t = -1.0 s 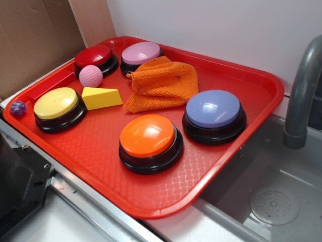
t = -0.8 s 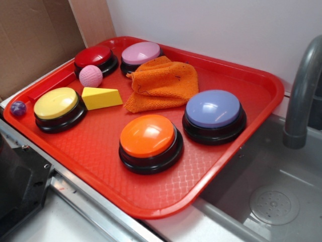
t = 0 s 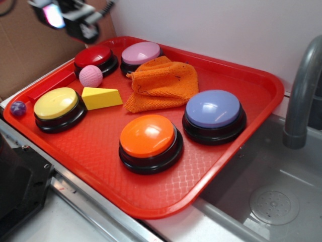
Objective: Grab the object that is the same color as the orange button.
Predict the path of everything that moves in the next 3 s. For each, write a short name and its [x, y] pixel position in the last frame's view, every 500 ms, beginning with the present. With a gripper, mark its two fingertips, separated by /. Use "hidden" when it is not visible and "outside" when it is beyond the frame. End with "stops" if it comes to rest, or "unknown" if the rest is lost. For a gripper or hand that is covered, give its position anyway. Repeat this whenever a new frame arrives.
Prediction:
orange cloth: [163, 86] [163, 86] [164, 86] [165, 87] [157, 80] [139, 66] [120, 51]
robot's right gripper: [60, 27]/[87, 37] [112, 66]/[140, 73] [131, 87]/[161, 92] [144, 91]/[167, 93] [148, 91]/[163, 93] [145, 88]/[155, 91] [106, 46]/[114, 49]

